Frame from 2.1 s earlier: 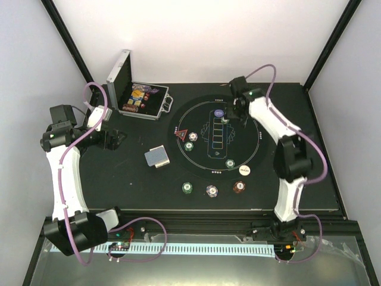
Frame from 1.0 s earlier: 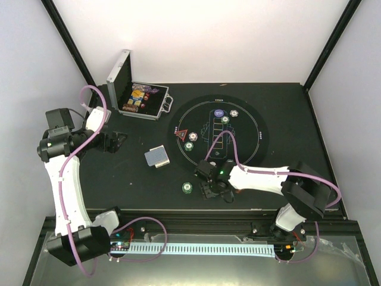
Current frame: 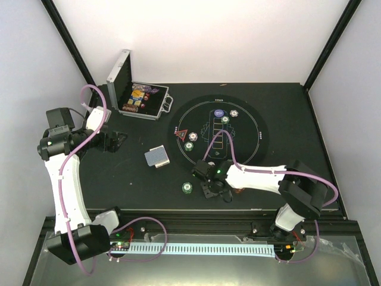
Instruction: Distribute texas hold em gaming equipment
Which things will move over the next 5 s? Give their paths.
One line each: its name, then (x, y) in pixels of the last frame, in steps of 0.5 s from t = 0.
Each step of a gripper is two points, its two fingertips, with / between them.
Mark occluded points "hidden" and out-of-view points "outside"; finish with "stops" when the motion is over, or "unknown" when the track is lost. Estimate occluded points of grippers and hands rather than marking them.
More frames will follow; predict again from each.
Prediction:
right gripper: (207, 194)/(217, 190) (222, 175)/(232, 173) (233, 159)/(244, 158) (235, 153)/(246, 153) (234, 153)/(248, 153) (229, 181)/(244, 180) (233, 190)/(245, 188) (232, 189)/(244, 188) (229, 184)/(240, 182) (203, 173)/(214, 170) (180, 163)/(192, 160)

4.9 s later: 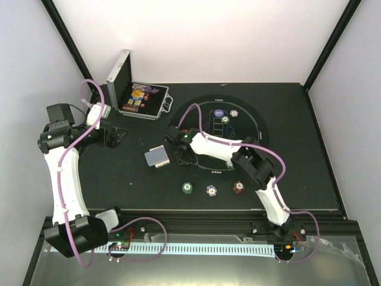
red poker chips: (239, 187) (239, 187) (239, 187) (239, 187) hidden hidden hidden hidden hidden (244, 113) (245, 117)
right gripper: (180, 163)/(192, 160) (180, 163)/(192, 159) (184, 163)/(198, 159) (221, 187)/(236, 185) (231, 190)/(244, 188) (233, 189)/(244, 188) (233, 189)/(244, 187) (230, 162)/(241, 162) (234, 123)/(245, 123) (239, 113)/(250, 113) (239, 116)/(251, 117)

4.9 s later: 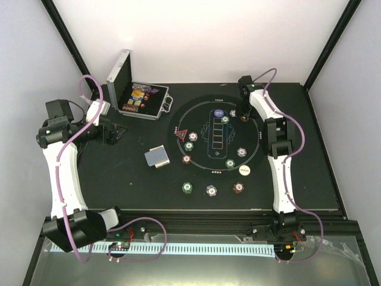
red poker chips: (239, 188) (239, 188) (239, 188) (239, 188) (239, 188) (239, 188) (239, 188) (239, 188) (239, 188) hidden (255, 154)
right gripper: (239, 116)/(251, 117) (239, 122)/(253, 123) (231, 174)/(245, 173) (232, 189)/(245, 188) (230, 188)/(244, 188) (231, 189)/(244, 188) (232, 189)/(244, 188) (232, 189)/(244, 188) (232, 189)/(244, 188) (237, 178)/(248, 178) (248, 151)/(260, 152)

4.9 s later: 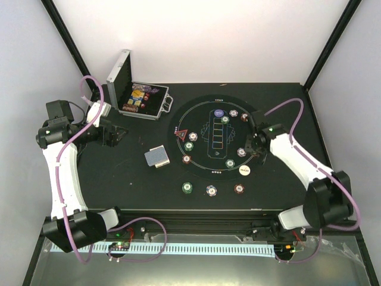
left gripper: (121, 138)/(129, 130) (123, 147)/(131, 140) (125, 156)/(133, 149) (139, 162)/(141, 152) (150, 164)/(146, 150) (154, 165)/(148, 149) (155, 166)/(149, 149) stops
right gripper: (249, 152)/(260, 153) (246, 150)/(261, 152) (244, 148)/(263, 151) (224, 156)/(246, 156) (212, 173)/(235, 172) (211, 179)/(233, 178) stops

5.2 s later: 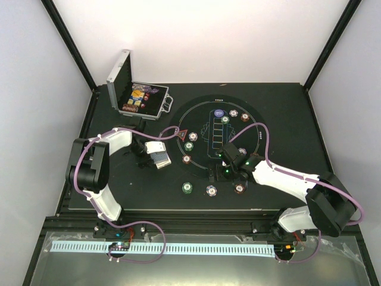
deck of blue-backed cards: (157, 155) (157, 155) (157, 155) (157, 155) (157, 155) (156, 155) (158, 156) (165, 162) (169, 165) stops
blue-backed playing card: (157, 155) (157, 155) (157, 154) (157, 154) (157, 154) (156, 154) (158, 156) (165, 162) (169, 165) (170, 166) (171, 167)
left gripper: (155, 164)/(152, 149) (155, 163)/(152, 150) (156, 163)/(152, 150) (156, 163)/(152, 150) (156, 163)/(152, 149) (154, 162)/(151, 149) (155, 164)/(153, 150) (160, 170)/(161, 155) (163, 173)/(165, 158) stops
right gripper: (211, 181)/(233, 179) (211, 181)/(233, 179) (211, 181)/(233, 179) (211, 181)/(233, 180) (211, 182)/(233, 180) (208, 180)/(228, 180) (195, 169)/(205, 174) (182, 157)/(186, 166) (177, 160)/(180, 168) (176, 162)/(178, 169) (176, 163)/(178, 171)

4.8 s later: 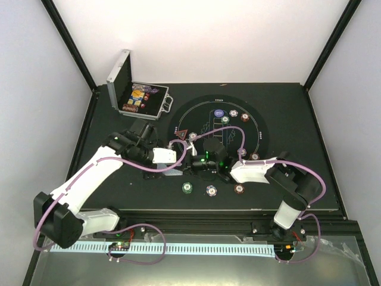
blue-backed playing card: (171, 167) (170, 167) (170, 168) (169, 168) (168, 169) (167, 170) (167, 170) (167, 169) (168, 169) (178, 169) (188, 168)
right gripper: (176, 163)/(179, 171) (175, 164)/(176, 171) (173, 165)/(175, 171) (173, 165)/(175, 171) (172, 166)/(173, 172) (170, 167)/(172, 172) (172, 167)/(173, 172) (173, 167)/(174, 171) (175, 167)/(175, 170) (181, 166)/(182, 169) (188, 165)/(189, 168)

